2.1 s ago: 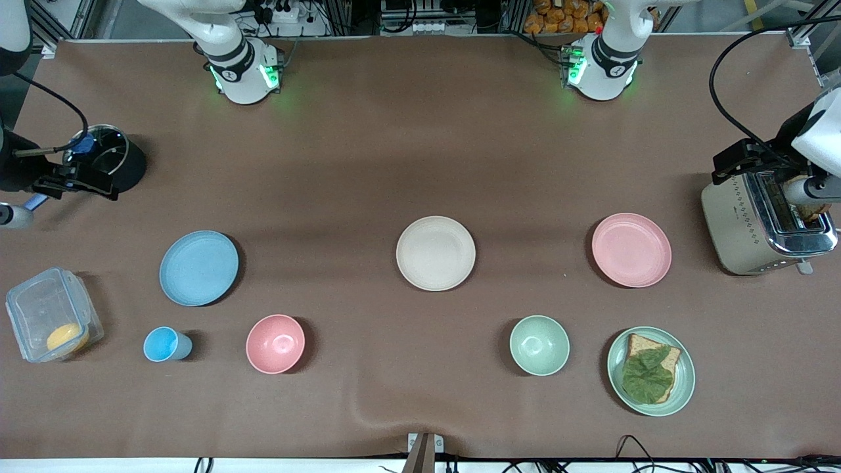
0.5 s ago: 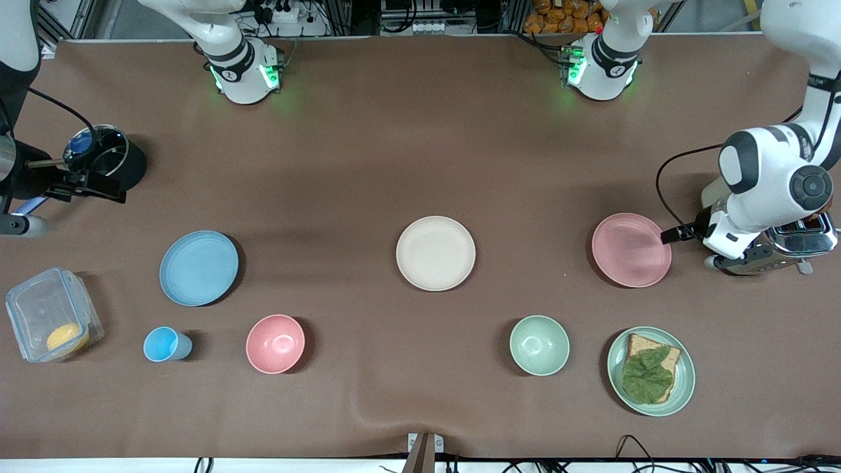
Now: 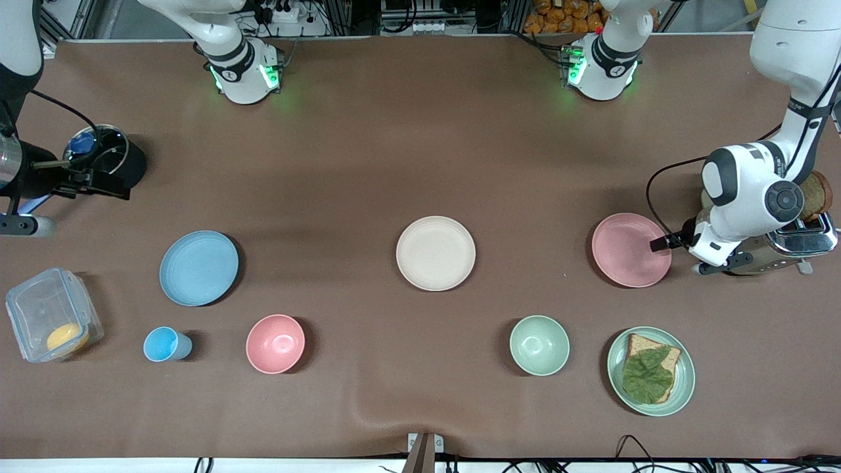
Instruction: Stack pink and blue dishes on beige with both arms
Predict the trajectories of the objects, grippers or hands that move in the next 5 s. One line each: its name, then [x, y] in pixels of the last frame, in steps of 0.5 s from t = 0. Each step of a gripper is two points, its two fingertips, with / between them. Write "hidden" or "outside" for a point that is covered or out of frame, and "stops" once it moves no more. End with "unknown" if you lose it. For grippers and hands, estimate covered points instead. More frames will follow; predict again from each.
pink plate: [631, 250] [631, 250] [635, 255] [611, 251] [539, 244] [486, 245] [448, 245] [435, 245] stops
robot's left gripper: [654, 249]/[685, 241] [655, 248]/[675, 243] [669, 250]/[673, 249] [653, 247]/[656, 247] [578, 240]/[580, 240] [507, 239]/[509, 239] [485, 239]/[487, 238] [468, 236]/[470, 236] [469, 240]/[471, 240] [462, 243]/[477, 240] [492, 270]/[526, 262]
robot's right gripper: [78, 194]/[127, 194] [80, 195]/[129, 196] [92, 203]/[139, 203] [94, 203]/[141, 204] [98, 230]/[139, 229] [120, 263]/[155, 264] [148, 268]/[180, 269] [157, 268]/[187, 269] [160, 268]/[184, 268] [172, 268]/[174, 268] [171, 267]/[173, 267]

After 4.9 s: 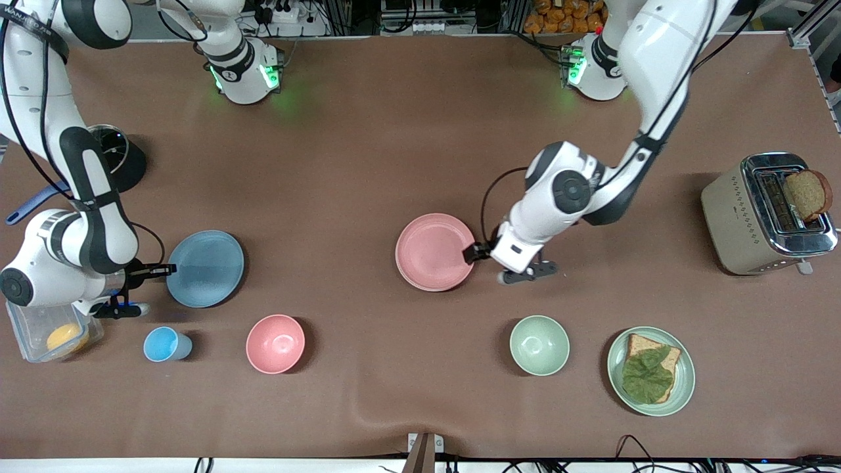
blue plate: [205, 269] [206, 269] [226, 261] [283, 263] [352, 263] [396, 263] [417, 254] [436, 250] stops
robot's left gripper: [469, 261]/[501, 255] [561, 268]/[601, 258] [626, 226]/[675, 215] [655, 211]/[707, 202] [668, 202]/[721, 195] [674, 198]/[727, 190] [713, 189]/[770, 183] [706, 185]/[762, 181] stops
robot's right gripper: [172, 267]/[173, 267] [168, 266]/[170, 266] [188, 254]/[189, 254] [247, 248]/[248, 249] [317, 245]/[318, 246] [364, 241]/[366, 242] [384, 233]/[385, 234] [405, 227]/[406, 228] [398, 225]/[409, 232] [331, 228]/[361, 242] [190, 235]/[223, 238]

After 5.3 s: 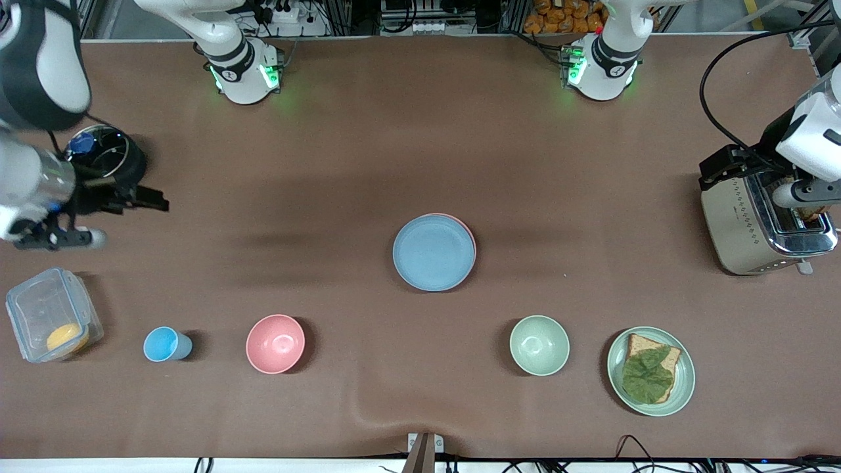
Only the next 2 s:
robot's right gripper: [126, 210]/[167, 207] [67, 161]/[120, 153] [65, 164]/[118, 154] [70, 169]/[123, 159] [75, 173]/[127, 164]

